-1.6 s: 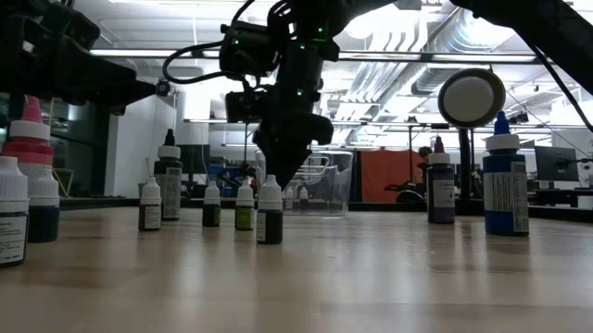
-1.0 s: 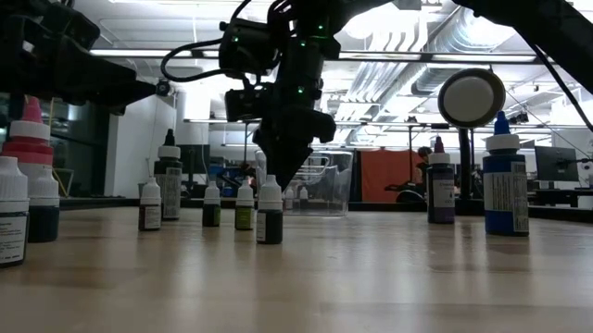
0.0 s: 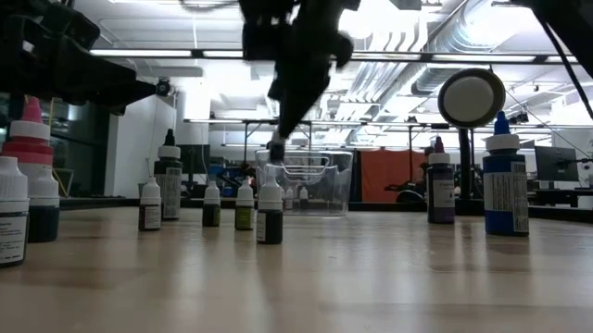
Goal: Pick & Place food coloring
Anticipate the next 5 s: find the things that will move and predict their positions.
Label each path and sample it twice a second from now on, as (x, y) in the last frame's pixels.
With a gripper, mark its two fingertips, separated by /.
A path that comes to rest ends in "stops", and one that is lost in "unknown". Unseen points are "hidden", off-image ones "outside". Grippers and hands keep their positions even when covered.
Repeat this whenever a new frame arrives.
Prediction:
small dark dropper bottle with white cap: (277, 146) (287, 82) (296, 19) (291, 46) (297, 101) (299, 152) (297, 180) (292, 192) (292, 197) stops
robot's right gripper: (284, 135)/(283, 136) (295, 44)/(293, 47) (305, 11)/(304, 15) (296, 42)/(297, 44) (299, 98)/(302, 99) (299, 155)/(302, 156) (297, 177)/(300, 178) (291, 186)/(295, 187) (291, 192)/(295, 193) (291, 192)/(296, 193) (292, 191)/(302, 192)

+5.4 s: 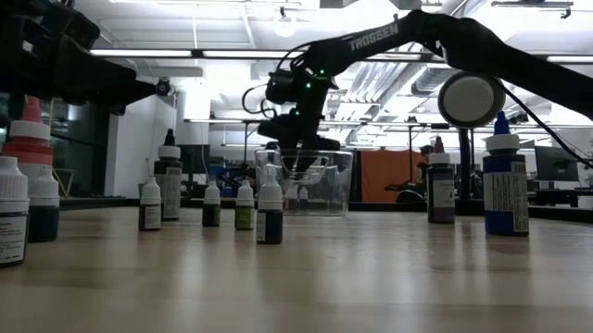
robot's right gripper: (286, 177)/(295, 179) (286, 126)/(293, 128) (287, 63)/(285, 71) (295, 33)/(287, 45) (291, 99)/(289, 109) (276, 131)/(276, 139) (269, 143)/(275, 155) (260, 199)/(270, 204) (269, 194)/(276, 199) (270, 195)/(276, 198) (273, 197)/(275, 198)

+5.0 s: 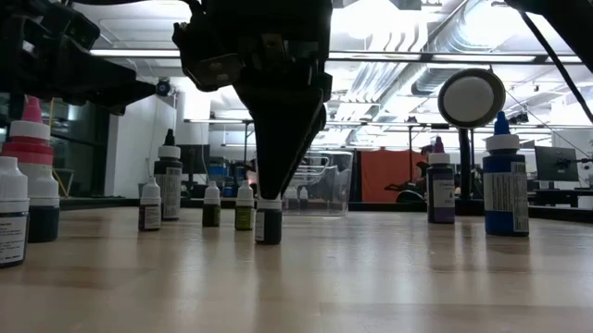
small dark dropper bottle with white label: (269, 212) (269, 212) (259, 135) (291, 78) (316, 38) (316, 68) (307, 111) (299, 152) (304, 166) (310, 181) (315, 194)
robot's right gripper: (273, 197)/(275, 198) (273, 196)/(275, 197) (264, 119)/(266, 122) (280, 21)/(281, 26) (323, 26)/(322, 29) (319, 54)/(319, 56) (311, 117)/(311, 118) (301, 143)/(303, 144) (320, 157)/(322, 157) (318, 180)/(320, 180) (317, 186)/(319, 186)

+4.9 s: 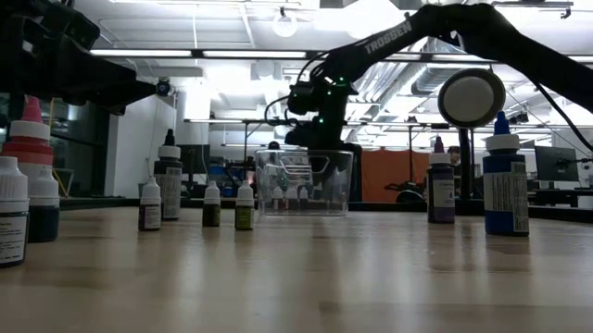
robot's right gripper: (317, 185)/(320, 185) (315, 188)/(319, 189) (315, 188)/(320, 189) (317, 188)/(323, 188) (299, 128)/(306, 131) (288, 57)/(286, 65) (277, 9)/(270, 21) (260, 88)/(258, 96) (255, 157)/(254, 162) (248, 178)/(247, 181) (247, 178)/(249, 182)

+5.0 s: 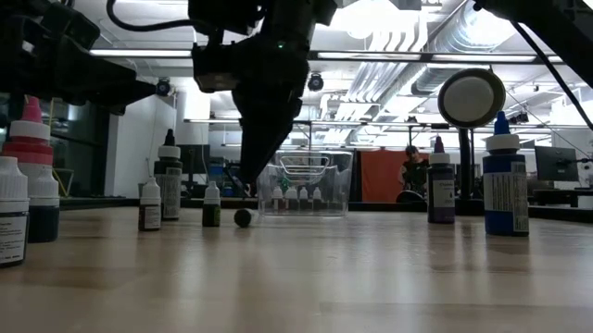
small dropper bottle with yellow-green label: (245, 217) (245, 217) (245, 217) (245, 217) (245, 217) (245, 217) (245, 217) (264, 218) (272, 219) stops
robot's right gripper: (247, 178)/(249, 182) (221, 170)/(248, 181) (243, 181)/(270, 188) (245, 189)/(275, 195) (241, 202)/(272, 209) (231, 215)/(263, 223) (236, 224)/(261, 230) (249, 229)/(258, 230) (253, 230)/(253, 230) (259, 206)/(260, 206) (278, 149)/(278, 149)

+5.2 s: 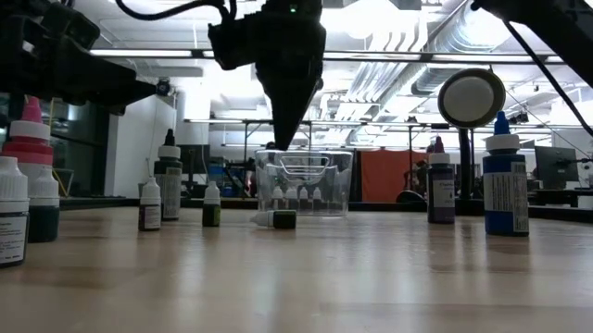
small dropper bottle with yellow-green label: (274, 219) (274, 219) (274, 219) (274, 219) (274, 219) (274, 219) (276, 219) (275, 219) (274, 219) (259, 196) (259, 178)
robot's right gripper: (287, 149)/(287, 149) (271, 185)/(274, 185) (260, 205)/(265, 201) (262, 215)/(267, 210) (265, 226)/(270, 221) (263, 235)/(267, 230) (264, 236)/(267, 232) (265, 236)/(266, 234) (265, 236)/(266, 235) (244, 197)/(246, 197) (236, 180)/(239, 180)

